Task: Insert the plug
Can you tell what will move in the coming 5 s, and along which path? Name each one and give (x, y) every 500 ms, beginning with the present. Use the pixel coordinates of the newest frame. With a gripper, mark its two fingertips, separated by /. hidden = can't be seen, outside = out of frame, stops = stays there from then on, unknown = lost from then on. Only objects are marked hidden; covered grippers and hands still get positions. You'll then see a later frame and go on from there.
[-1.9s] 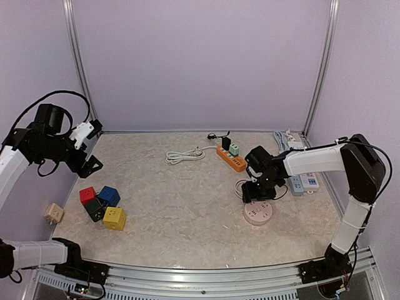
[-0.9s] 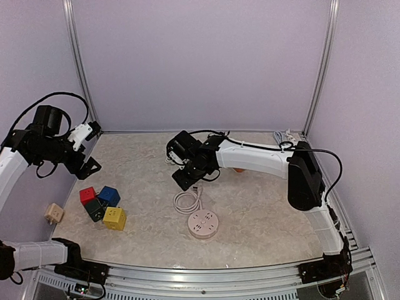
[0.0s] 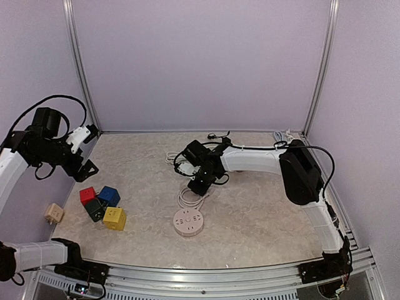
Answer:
pink round power strip: (188, 222) (203, 217) stops
beige cube adapter: (54, 214) (54, 214) (54, 214) (54, 214) (55, 214) (55, 215) (56, 202) (70, 159) (94, 137) (95, 154) (97, 154)
robot's left gripper: (81, 153)/(97, 171) (52, 178)/(71, 192) (51, 204)/(51, 228) (53, 202)/(48, 224) (55, 199)/(50, 218) (55, 205)/(52, 218) (55, 199)/(53, 212) (71, 141)/(71, 160) (90, 117)/(87, 142) (93, 140)/(87, 164) (97, 139)/(91, 162)
robot's right gripper: (197, 190)/(199, 188) (211, 189)/(216, 183) (200, 197)/(213, 178) (200, 201)/(213, 182) (199, 202)/(212, 183) (198, 203)/(212, 184) (199, 203)/(212, 184) (189, 155)/(210, 142) (127, 121)/(148, 111) (105, 140)/(125, 128) (92, 152)/(110, 141)

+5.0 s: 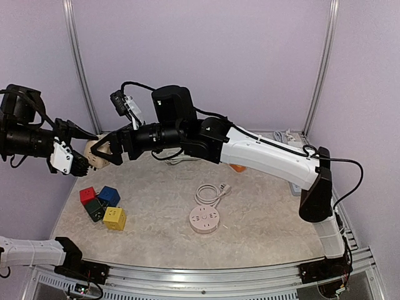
beige cube adapter: (97, 154) (97, 154) (114, 167) (179, 182) (211, 198) (214, 207) stops
robot's left gripper: (97, 139)/(90, 162) (98, 140)/(91, 163) (101, 139)/(91, 176) (97, 155)/(99, 193) (98, 166)/(110, 192) (83, 172)/(102, 180) (78, 173)/(98, 177) stops
robot's right gripper: (92, 150)/(111, 140) (94, 157)/(103, 151) (111, 170)/(120, 162) (186, 191)/(189, 176) (212, 207)/(208, 193) (219, 215)/(213, 202) (218, 215)/(212, 203) (218, 215)/(213, 202) (217, 212)/(211, 200) (216, 210)/(211, 197) (217, 212)/(211, 200)

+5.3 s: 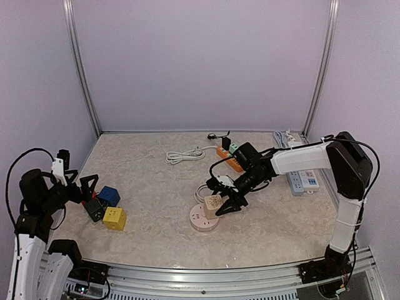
pink round power strip: (204, 217) (201, 217) (194, 218) (194, 219) (194, 219) (194, 219) (194, 219) (188, 219) (174, 209) (173, 188) (179, 178)
beige cube adapter: (213, 206) (209, 208) (203, 209) (203, 210) (203, 210) (203, 210) (203, 210) (197, 212) (182, 203) (178, 184) (182, 175)
robot's left gripper: (76, 172)/(97, 176) (76, 172)/(97, 176) (76, 172)/(97, 176) (77, 171)/(97, 176) (74, 170)/(95, 174) (55, 135)/(78, 141) (64, 166)/(84, 177) (67, 171)/(86, 185) (68, 168)/(87, 182) (68, 167)/(88, 181) (69, 165)/(88, 178)
robot's right gripper: (217, 213)/(212, 201) (213, 216)/(208, 204) (207, 218)/(202, 205) (208, 227)/(200, 204) (208, 168)/(221, 145) (255, 148)/(276, 143) (241, 191)/(253, 184) (227, 237)/(238, 228) (184, 228)/(196, 221) (179, 191)/(192, 186) (259, 165)/(274, 162)

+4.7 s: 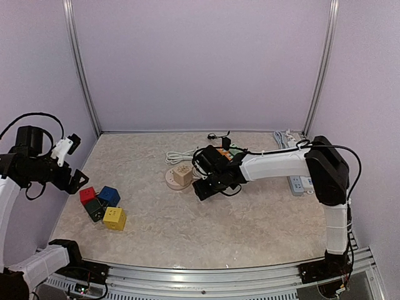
light blue power strip: (294, 178) (294, 178) (294, 178) (291, 179) (262, 155) (194, 199) (201, 238) (209, 232) (207, 230) stops
yellow cube adapter: (114, 218) (114, 218) (114, 218) (114, 218) (114, 218) (114, 218) (98, 232) stops
robot's left gripper: (68, 166)/(88, 180) (68, 164)/(88, 178) (68, 164)/(88, 178) (68, 164)/(88, 177) (68, 164)/(88, 177) (67, 163)/(87, 176) (67, 163)/(87, 176) (70, 174)/(89, 190) (66, 189)/(83, 204) (71, 178)/(78, 198) (81, 188)/(83, 208)
robot's right gripper: (197, 191)/(211, 185) (281, 173)/(295, 172) (286, 175)/(299, 174) (285, 178)/(294, 178) (270, 156)/(280, 155) (184, 197)/(189, 184) (200, 245)/(199, 233) (210, 240)/(209, 218) (198, 201)/(211, 172) (194, 187)/(211, 164) (192, 191)/(208, 169)

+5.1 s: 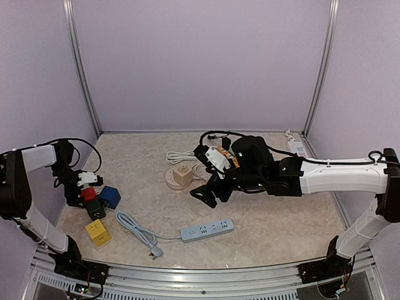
red cube adapter: (88, 196) (85, 164) (82, 131) (78, 110) (88, 123) (101, 127) (103, 130) (106, 134) (110, 130) (114, 119) (123, 118)
robot's left gripper: (82, 188)/(84, 207) (86, 193)/(87, 204) (76, 136)/(85, 146) (74, 103)/(76, 125) (100, 119)/(94, 141) (103, 120)/(97, 143) (104, 125)/(99, 147) (105, 128)/(100, 150) (108, 123)/(113, 132) (111, 130)/(118, 118) (122, 131)/(127, 115)
robot's right gripper: (191, 193)/(206, 170) (189, 196)/(204, 175) (190, 174)/(207, 152) (141, 134)/(156, 96) (103, 149)/(118, 111) (102, 136)/(110, 114) (104, 140)/(112, 118) (106, 143)/(113, 122) (127, 149)/(143, 123) (138, 133)/(154, 104) (130, 140)/(139, 113)

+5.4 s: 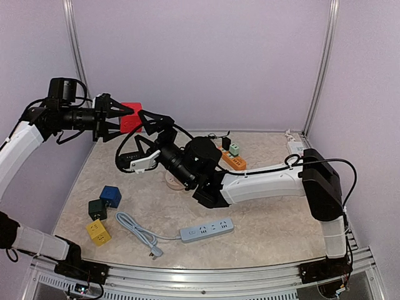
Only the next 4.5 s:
red cube adapter: (131, 118) (134, 118) (136, 116) (137, 117) (139, 117) (139, 119) (139, 120) (139, 124) (138, 127) (138, 129)
robot's left gripper: (129, 129)/(133, 112) (132, 129)/(136, 112) (134, 127)/(137, 111) (134, 128)/(137, 111) (137, 130)/(140, 113) (136, 130)/(140, 114) (136, 130)/(140, 115) (134, 132)/(138, 111) (134, 131)/(138, 109) (131, 119)/(136, 97)
robot's right gripper: (136, 137)/(140, 113) (145, 136)/(146, 114) (145, 125)/(145, 104) (149, 123)/(148, 105) (146, 123)/(144, 109) (147, 124)/(144, 110) (147, 125)/(145, 111) (147, 134)/(145, 120) (144, 137)/(144, 122) (144, 140)/(149, 121)

